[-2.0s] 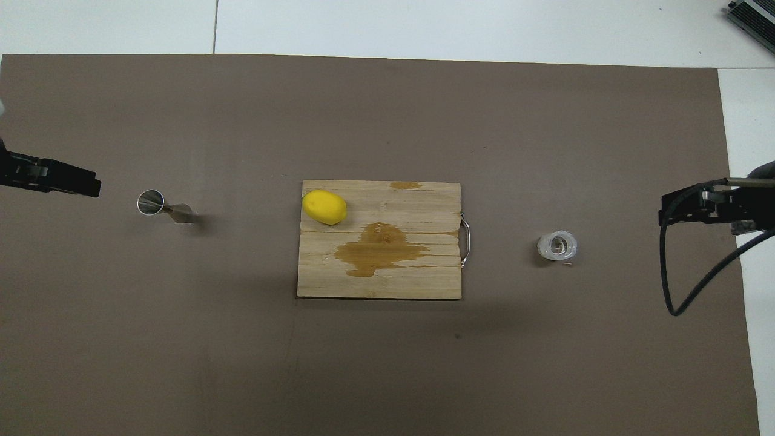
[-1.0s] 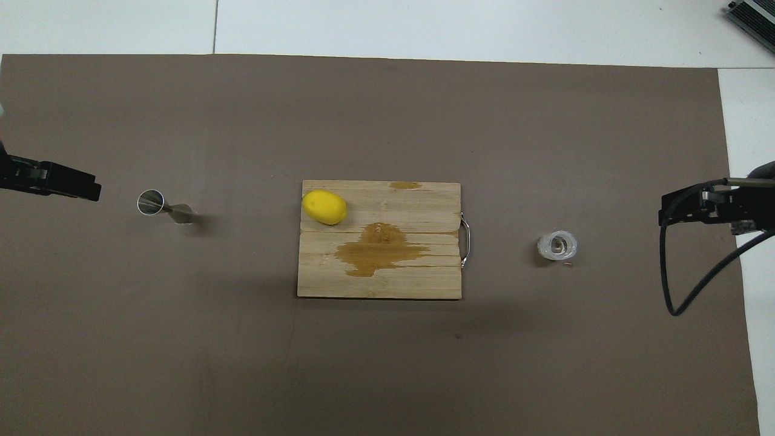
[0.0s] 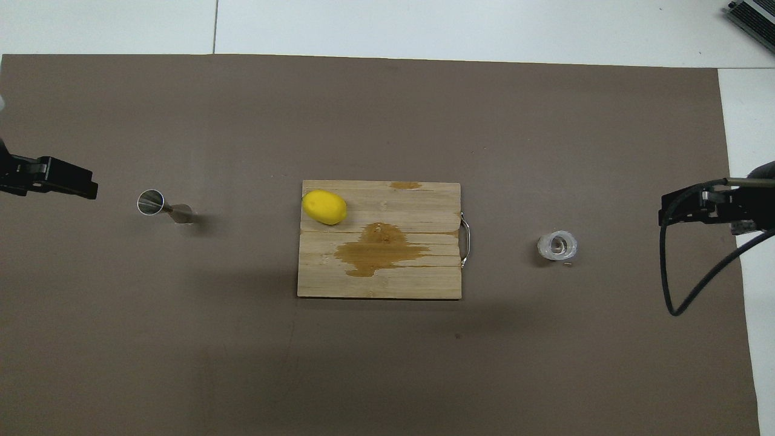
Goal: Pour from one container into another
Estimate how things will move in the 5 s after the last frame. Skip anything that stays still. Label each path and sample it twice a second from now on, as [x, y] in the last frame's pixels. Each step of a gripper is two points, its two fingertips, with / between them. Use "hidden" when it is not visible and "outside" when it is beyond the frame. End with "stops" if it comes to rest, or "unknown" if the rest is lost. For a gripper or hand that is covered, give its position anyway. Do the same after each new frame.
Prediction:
robot's left gripper: [91, 189]/[24, 186] [96, 182]/[38, 198] [95, 186]/[52, 217] [98, 180]/[71, 224] [104, 173]/[90, 220] [128, 181]/[119, 225] [144, 184]/[140, 227] [161, 179]/[158, 223] [164, 178]/[161, 222] stops

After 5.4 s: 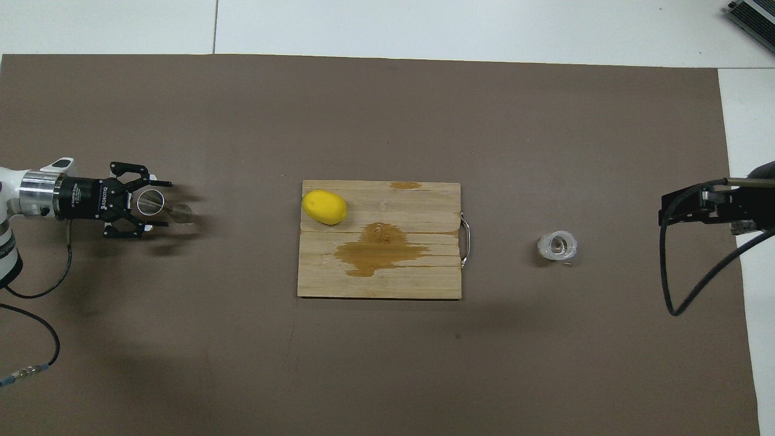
steel jigger: [163, 206] [163, 206] [163, 206] [163, 206] [160, 204] [155, 197] [166, 187] [197, 170] [263, 156] [321, 184] [355, 214]
robot's left gripper: [169, 185]/[166, 221] [169, 190]/[167, 219] [170, 194]/[168, 216] [172, 200]/[170, 212] [169, 200]/[168, 211] [170, 194]/[169, 205] [182, 184]/[181, 195] [211, 165]/[212, 177] [276, 149]/[277, 160] [328, 177]/[330, 188] [361, 206]/[364, 217]

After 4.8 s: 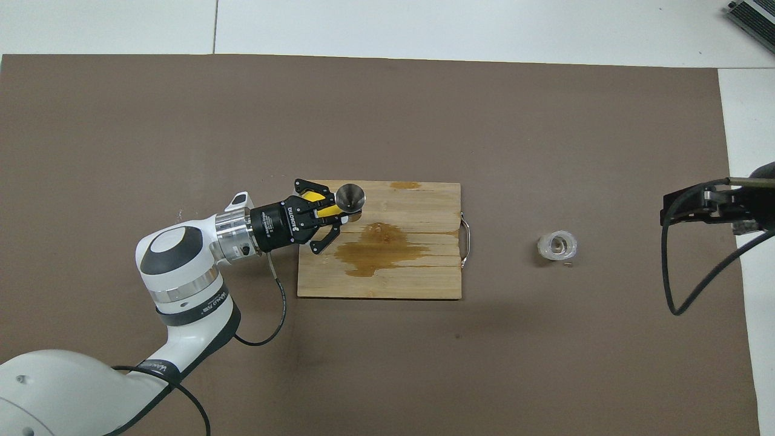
steel jigger: [351, 201] [360, 219] [366, 223] stops
robot's left gripper: [357, 194]/[360, 205] [367, 212]/[372, 222] [369, 214]/[373, 224] [373, 219]/[377, 228] [373, 219]/[377, 229] [373, 219]/[377, 230] [372, 220]/[377, 232] [370, 219]/[377, 233] [366, 213]/[377, 239] [355, 204]/[373, 245] [347, 196]/[367, 238]

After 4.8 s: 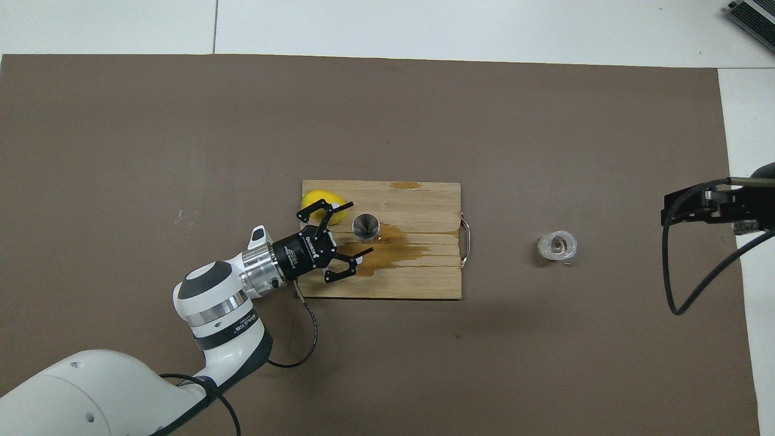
robot's left gripper: [350, 199]/[369, 241] [340, 193]/[360, 235] [313, 191]/[327, 236] [271, 170]/[276, 220] [204, 156]/[200, 208] [166, 150]/[150, 199] [119, 137]/[90, 180] [80, 127]/[35, 156] [78, 131]/[18, 146] [54, 184]/outside [72, 197]/[4, 195]
robot's right gripper: [738, 223]/[669, 215] [733, 215]/[665, 215] [709, 200]/[650, 221] [667, 198]/[625, 233] [636, 200]/[611, 243] [612, 204]/[600, 250] [594, 208]/[587, 253] [574, 213]/[569, 256] [564, 221]/[560, 263] [554, 228]/[551, 269] [552, 229]/[549, 270]

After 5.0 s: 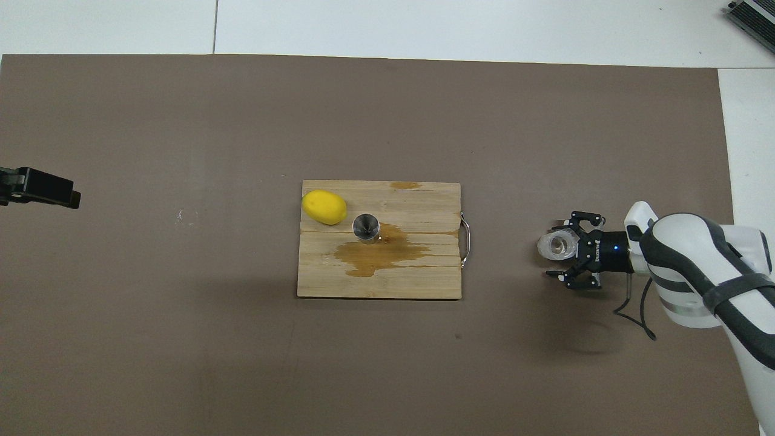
small clear glass: [557, 247] [557, 247] [556, 248] [555, 248] [528, 238] [503, 228] [474, 219] [446, 216] [435, 217] [417, 220] [398, 219]
robot's left gripper: [73, 198]/[6, 196] [73, 203]/[5, 201] [87, 204]/[19, 199] [101, 208]/[34, 202] [97, 205]/[30, 199] [89, 202]/[20, 198] [75, 201]/[5, 200] [78, 201]/[7, 199] [79, 202]/[9, 199] stops
robot's right gripper: [552, 229]/[549, 270] [551, 229]/[549, 269] [547, 235]/[545, 260] [538, 233]/[537, 257] [521, 226]/[519, 250] [493, 215]/[488, 239] [467, 208]/[460, 233] [439, 206]/[432, 232] [426, 209]/[417, 235] [412, 210]/[403, 237] [408, 208]/[399, 236]

